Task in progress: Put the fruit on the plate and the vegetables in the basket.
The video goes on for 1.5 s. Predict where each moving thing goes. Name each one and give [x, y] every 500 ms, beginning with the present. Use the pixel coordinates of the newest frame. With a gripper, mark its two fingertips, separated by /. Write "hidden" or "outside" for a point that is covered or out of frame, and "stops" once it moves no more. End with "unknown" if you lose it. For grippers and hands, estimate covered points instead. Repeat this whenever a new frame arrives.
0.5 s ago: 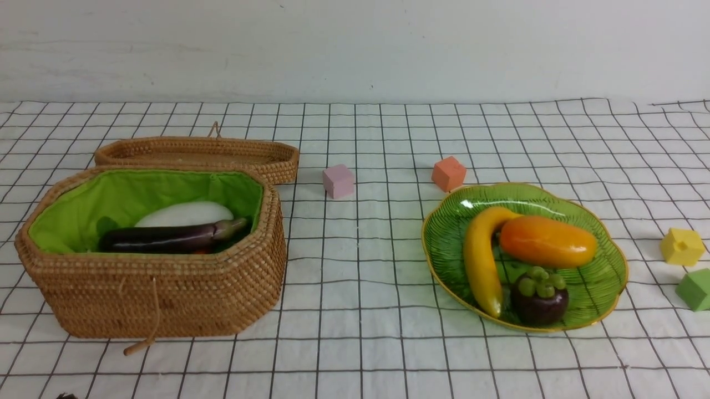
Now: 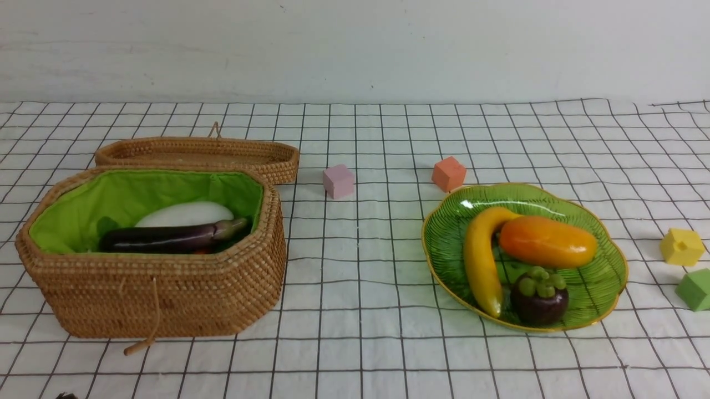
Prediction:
robot's left gripper: outside [43, 385]/[43, 385] outside outside

